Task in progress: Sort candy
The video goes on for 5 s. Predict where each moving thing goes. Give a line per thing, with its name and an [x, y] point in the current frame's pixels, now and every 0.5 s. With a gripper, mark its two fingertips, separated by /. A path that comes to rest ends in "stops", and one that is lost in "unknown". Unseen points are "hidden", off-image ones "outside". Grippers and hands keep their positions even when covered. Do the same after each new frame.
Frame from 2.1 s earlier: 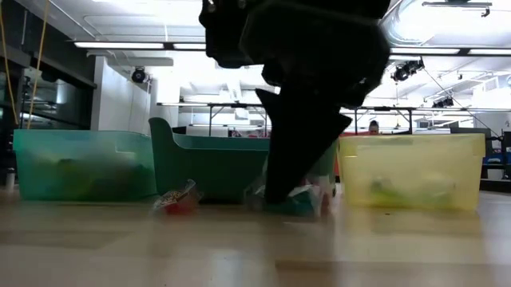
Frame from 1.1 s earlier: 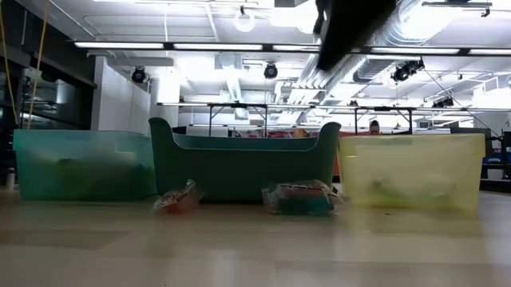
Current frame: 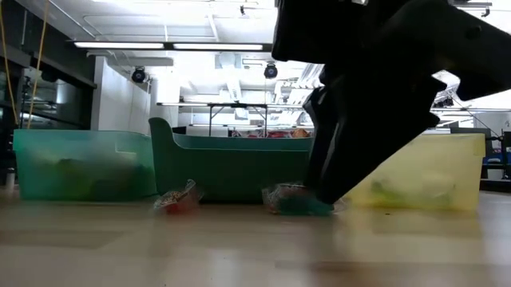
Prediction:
teal candy in clear wrapper: [303, 199] [298, 200] [298, 200] [298, 200] [354, 110] [409, 83] hidden hidden hidden hidden hidden
robot's right gripper: [322, 200]/[310, 193] [304, 107]/[304, 108] [316, 161]/[309, 165] [319, 216]/[312, 207] [352, 72]/[351, 72] [402, 92]/[402, 93] [384, 95]/[394, 106] outside/[402, 7] outside outside outside

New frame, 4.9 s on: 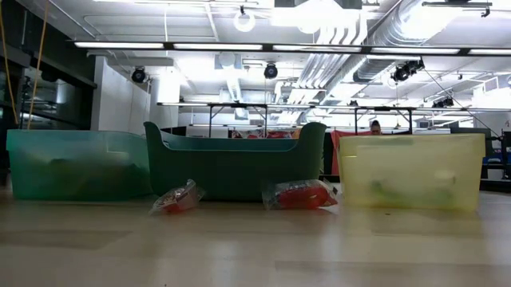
robot's left gripper: outside outside outside outside outside outside outside outside outside [223, 36]/[229, 24] [223, 64]/[230, 53]
robot's right gripper: outside outside outside outside [424, 26]/[424, 26] [399, 127]/[399, 127] [402, 104]/[403, 107] [381, 86]/[395, 98] [374, 90]/[393, 91] [387, 122]/[404, 120] [403, 157]/[419, 152]

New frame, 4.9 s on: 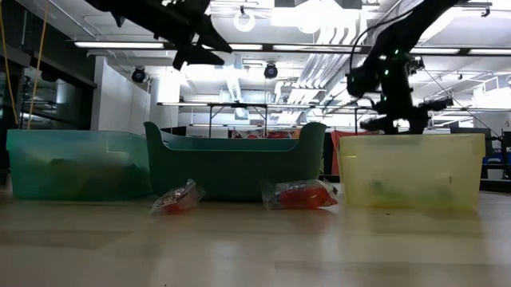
robot's left gripper: [225, 62]/[232, 51] [210, 81]/[215, 73] [199, 88]/[204, 80] stops
robot's right gripper: [399, 151]/[415, 146] [416, 168]/[433, 161] [433, 186]/[452, 180] [391, 179]/[409, 176] [395, 165]/[408, 163] [411, 179]/[420, 174] [423, 180]/[424, 180] [380, 178]/[380, 178] [360, 142]/[360, 142] [364, 168]/[380, 168] [376, 183]/[394, 182]

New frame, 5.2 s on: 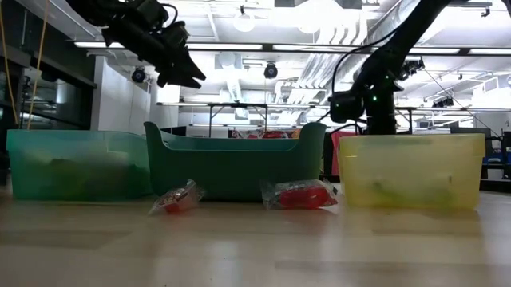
green wrapped candy: hidden [375, 133] [380, 96] [383, 74] hidden hidden hidden hidden hidden hidden hidden
robot's left gripper: [199, 87]/[204, 80] [213, 63]/[213, 46] [242, 21]/outside outside outside outside outside outside outside outside outside
robot's right gripper: [383, 186]/[391, 186] [382, 134]/[383, 134] [399, 75]/[399, 75] [396, 100]/[397, 101] [384, 85]/[393, 104] [303, 4]/[311, 40] [316, 43]/[326, 70] [323, 49]/[333, 76] [322, 49]/[333, 76] [322, 49]/[333, 76] [328, 15]/[333, 53]

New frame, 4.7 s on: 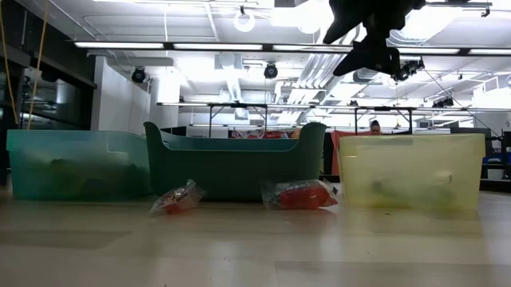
lime green wrapped candy: hidden hidden [374, 63] [384, 124] [394, 192] stops
robot's left gripper: outside outside [317, 30]/[317, 30] [371, 84]/[382, 77] [284, 54]/[290, 37] outside outside [203, 2]/outside [201, 9]/outside [200, 13]/outside [200, 1]/outside
robot's right gripper: [326, 45]/[336, 74] outside/[322, 11] outside outside outside outside outside outside/[313, 13] [329, 176]/[312, 166] [309, 200]/[302, 183] [325, 203]/[324, 202]

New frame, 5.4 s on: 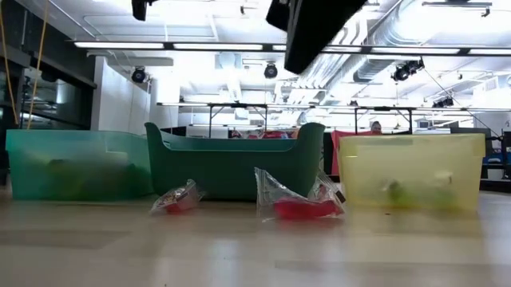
red candy in clear wrapper: [299, 202] [299, 202] [299, 202] [299, 202] [299, 202] [308, 201] [354, 158] [424, 87] hidden hidden hidden
robot's left gripper: outside outside outside outside outside outside outside outside outside outside [222, 65]/[159, 60]
robot's right gripper: [292, 80]/[292, 80] [344, 39]/[344, 39] outside outside [310, 104]/[283, 120] [298, 200]/[289, 193] [336, 65]/[335, 65] [410, 82]/[410, 82] [388, 107]/[389, 115] [381, 11]/[376, 36] outside/[384, 22]

